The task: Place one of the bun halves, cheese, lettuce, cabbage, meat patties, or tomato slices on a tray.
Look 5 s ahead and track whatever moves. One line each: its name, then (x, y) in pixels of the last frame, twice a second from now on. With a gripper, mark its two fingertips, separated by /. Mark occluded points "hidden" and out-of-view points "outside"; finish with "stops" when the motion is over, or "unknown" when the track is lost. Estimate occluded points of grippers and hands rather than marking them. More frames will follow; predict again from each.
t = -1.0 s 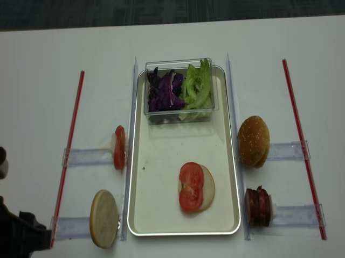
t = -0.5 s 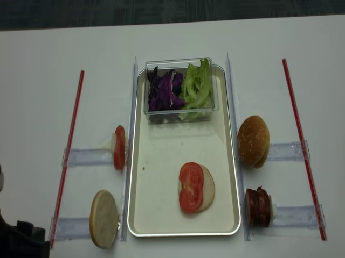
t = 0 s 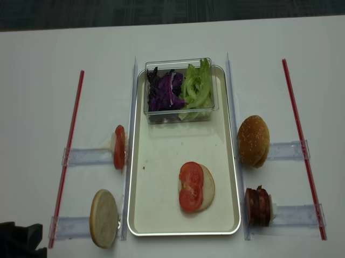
robot's left gripper: outside/(16, 226) outside/(10, 224) outside/(3, 226) outside outside outside outside stops

